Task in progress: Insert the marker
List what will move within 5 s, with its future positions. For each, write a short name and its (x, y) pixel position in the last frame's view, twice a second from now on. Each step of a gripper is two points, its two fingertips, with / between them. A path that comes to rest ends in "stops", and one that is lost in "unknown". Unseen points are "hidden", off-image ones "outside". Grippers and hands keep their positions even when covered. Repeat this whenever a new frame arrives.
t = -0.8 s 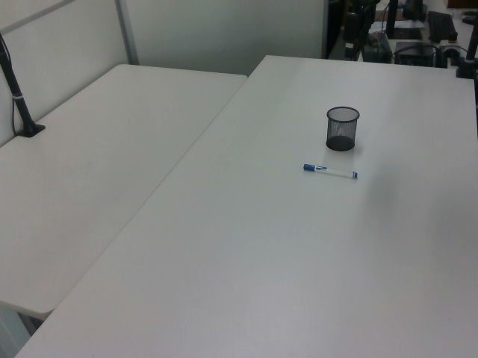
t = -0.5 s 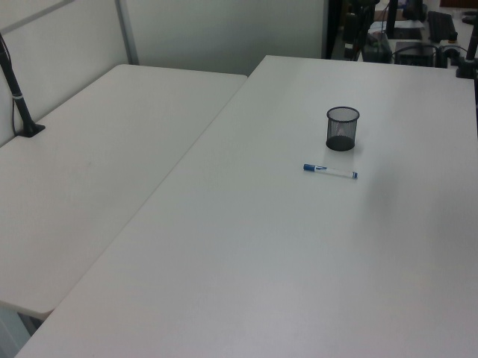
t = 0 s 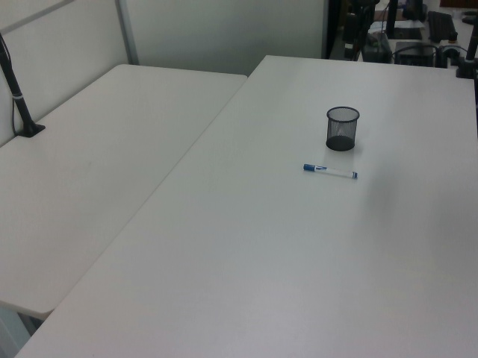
blue-capped white marker: (330, 172) (330, 172) (330, 172) (330, 172) (330, 172) (330, 172) (330, 172) (329, 172) (331, 148) (340, 104) (350, 75)
gripper: (360, 46)/(349, 58) (359, 48)/(349, 60) (354, 64)/(352, 79) (343, 114)/(337, 130) (335, 130)/(326, 146) (326, 144)/(315, 159) (319, 158)/(309, 171) (313, 167)/(308, 173) (306, 156)/(304, 159) (318, 92)/(316, 95) (335, 61)/(332, 63)

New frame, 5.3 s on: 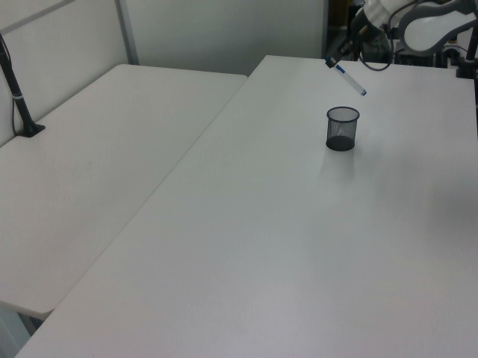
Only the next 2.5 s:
blue-capped white marker: (347, 76) (331, 93) (329, 101) (340, 117) (341, 122) (341, 122)
gripper: (331, 63)/(328, 65) (318, 80)/(315, 82) (315, 88)/(312, 90) (319, 83)/(310, 90) (327, 66)/(310, 75) (346, 49)/(326, 59)

